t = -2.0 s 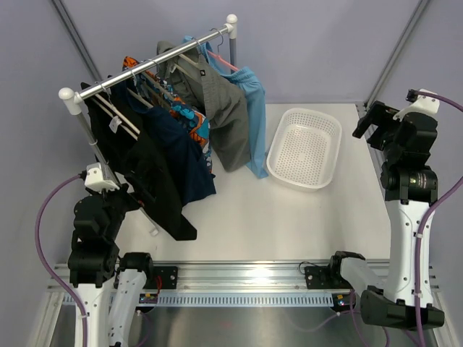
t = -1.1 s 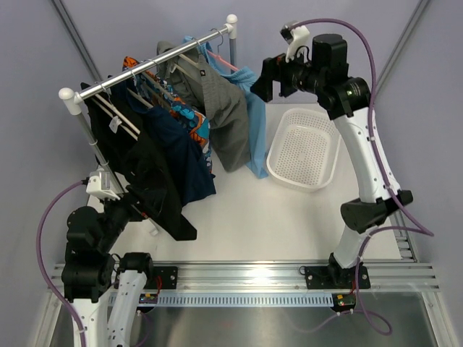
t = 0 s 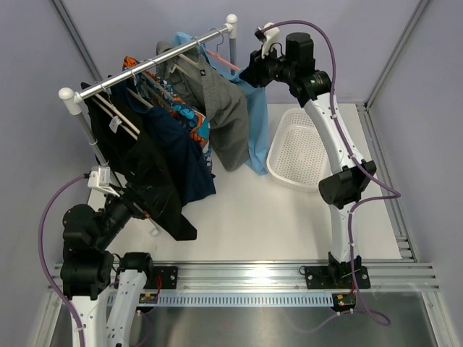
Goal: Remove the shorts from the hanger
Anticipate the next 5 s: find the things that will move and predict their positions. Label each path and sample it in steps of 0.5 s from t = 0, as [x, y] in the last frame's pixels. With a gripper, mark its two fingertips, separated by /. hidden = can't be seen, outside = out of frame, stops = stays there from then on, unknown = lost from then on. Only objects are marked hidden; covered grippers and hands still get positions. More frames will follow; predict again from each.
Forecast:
light blue shorts: [234, 102] [232, 101] [234, 98] [245, 103] [263, 134] [274, 157] [277, 183] [263, 194] [263, 195] [264, 197] [258, 198]
pink hanger: [215, 60] [213, 59] [216, 54] [230, 59] [256, 102] [265, 129] [267, 164] [261, 181] [262, 183] [263, 185] [249, 186]
grey shorts: [211, 103] [211, 103] [212, 103] [216, 105] [217, 110] [213, 117] [206, 116] stops
robot's left gripper: [152, 186]/[171, 186] [154, 176]/[171, 178] [157, 156]/[172, 158] [171, 132]/[184, 130] [215, 118]/[231, 115] [234, 105]/[253, 121] [246, 136]/[250, 168] [262, 158]/[261, 182] [263, 179]/[262, 190] [259, 186]/[259, 186] [245, 182]/[245, 182]
robot's right gripper: [239, 77]/[244, 73] [237, 76]/[238, 76] [242, 67]/[243, 66] [255, 71]/[256, 71] [278, 110]/[279, 110] [301, 144]/[302, 143] [301, 175]/[301, 173] [291, 186]/[291, 184] [292, 187]/[292, 184] [291, 187]/[291, 185] [279, 177]/[289, 154]

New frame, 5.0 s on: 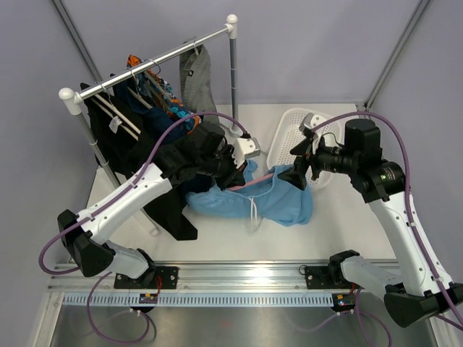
light blue shorts: [258, 198] [256, 197] [255, 195] [253, 194] [249, 195] [247, 208] [247, 215] stops
pink hanger: [247, 186] [246, 184] [245, 182] [242, 178] [239, 174] [246, 158] [249, 141] [232, 169] [226, 197] [224, 204] [235, 194]
robot's left gripper: [245, 183]/[245, 183] [244, 179]/[244, 179] [245, 178]/[245, 178] [237, 180]/[237, 180] [231, 182]/[231, 182] [229, 158]/[229, 158] [244, 143]/[244, 143] [219, 182]/[219, 182] [219, 198]/[219, 198] [221, 201]/[221, 201] [219, 187]/[225, 200]
robot's right gripper: [278, 175]/[290, 152] [272, 163]/[289, 158] [261, 162]/[272, 159] [274, 133]/[274, 133] [266, 136]/[266, 136] [264, 174]/[264, 174] [263, 190]/[263, 190] [287, 190]/[282, 163] [269, 191]/[259, 164] [261, 196]/[256, 182] [263, 193]/[263, 193]

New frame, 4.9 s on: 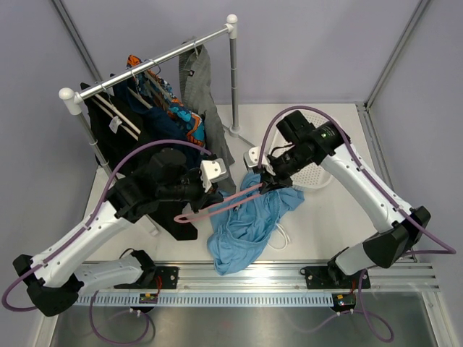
pink hanger: [224, 202] [265, 169] [291, 135] [264, 117] [252, 95] [248, 74] [235, 66] [226, 63] [227, 65] stops
grey shorts: [206, 117] [207, 117] [215, 102] [208, 106] [204, 110] stops
robot's left gripper: [222, 197]/[223, 199] [193, 166]/[210, 191] [173, 183]/[192, 203] [174, 189]/[194, 206] [180, 187]/[199, 204] [183, 185]/[203, 202] [188, 186]/[206, 201] [189, 188]/[207, 203] [180, 191]/[199, 206] [178, 196]/[198, 210] [179, 198]/[199, 210]
robot's right gripper: [260, 192]/[260, 192] [294, 168]/[294, 168] [328, 142]/[328, 142] [312, 120]/[312, 120] [275, 107]/[275, 107] [274, 93]/[274, 93] [251, 77]/[251, 77] [242, 94]/[254, 85] [270, 153]/[274, 122] [260, 227]/[249, 207] [254, 216]/[251, 204]

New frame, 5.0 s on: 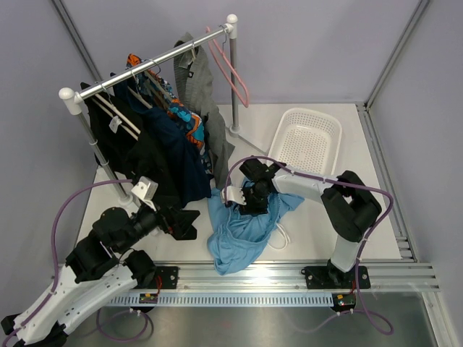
light blue shorts: [247, 218] [250, 222] [294, 151] [302, 124] [311, 129] [318, 141] [308, 143] [305, 149] stops
robot's right gripper: [254, 216]/[251, 204] [251, 203]/[251, 203] [303, 125]/[303, 125] [317, 87]/[317, 87] [323, 99]/[323, 99] [340, 115]/[340, 115] [305, 111]/[305, 111] [306, 132]/[319, 130] [287, 166]/[292, 151] [284, 161]/[293, 148] [292, 158]/[292, 158]

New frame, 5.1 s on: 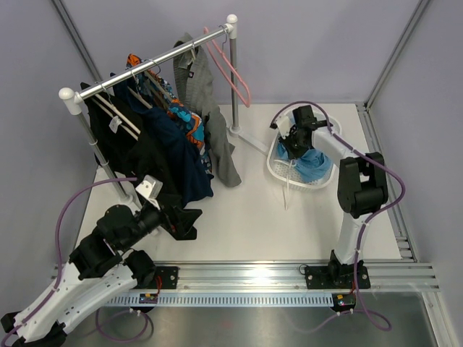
grey shorts: [205, 111] [205, 111] [205, 111] [205, 111] [205, 111] [205, 111] [205, 105] [205, 101] [213, 113] [236, 137] [256, 176]
cream hanger: [194, 66] [194, 66] [194, 66] [194, 66] [194, 66] [194, 66] [190, 69] [190, 66] [195, 78] [216, 113] [242, 168]
robot's left gripper: [181, 196]/[201, 209] [178, 197]/[198, 210] [179, 197]/[198, 210] [179, 197]/[199, 210] [177, 196]/[197, 209] [175, 194]/[195, 206] [176, 194]/[195, 206] [176, 194]/[195, 205] [176, 194]/[195, 205] [180, 186]/[199, 198] [202, 187]/[216, 206]
robot's right gripper: [292, 157]/[292, 156] [320, 118]/[320, 118] [309, 137]/[310, 136] [303, 127]/[317, 117] [224, 109]/[237, 85] [192, 91]/[215, 83] [204, 87]/[204, 87] [205, 83]/[205, 83] [210, 88]/[211, 87] [240, 121]/[241, 121] [268, 172]/[269, 172]

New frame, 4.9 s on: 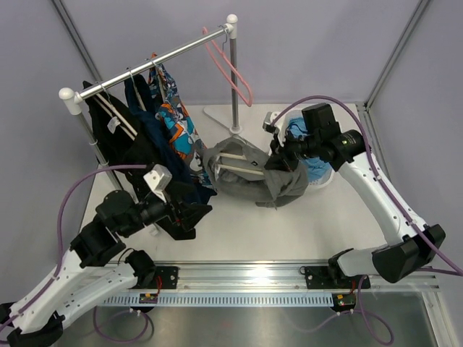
grey shorts: [255, 173] [268, 195] [268, 197] [267, 200] [260, 204] [252, 208] [247, 208] [245, 198] [244, 198] [244, 195] [247, 190]
cream hanger: [240, 164] [255, 198] [257, 202] [256, 204] [250, 205] [244, 204] [242, 198] [238, 187] [235, 187] [239, 183] [245, 177]
robot's left gripper: [196, 187]/[212, 205] [239, 193]/[247, 215] [244, 187]/[253, 209] [247, 193]/[250, 201] [246, 204]/[247, 205] [232, 211]/[232, 211] [234, 200]/[235, 201] [231, 198]/[232, 199] [222, 201]/[223, 202] [226, 195]/[227, 196] [231, 189]/[232, 189]
robot's right gripper: [266, 166]/[266, 165] [280, 193]/[280, 192] [281, 196]/[281, 195] [282, 197]/[281, 196] [276, 196]/[275, 188] [265, 179]/[270, 152] [257, 185]/[269, 162] [261, 143]/[261, 143] [263, 148]/[263, 148] [272, 142]/[272, 142] [277, 132]/[277, 132]

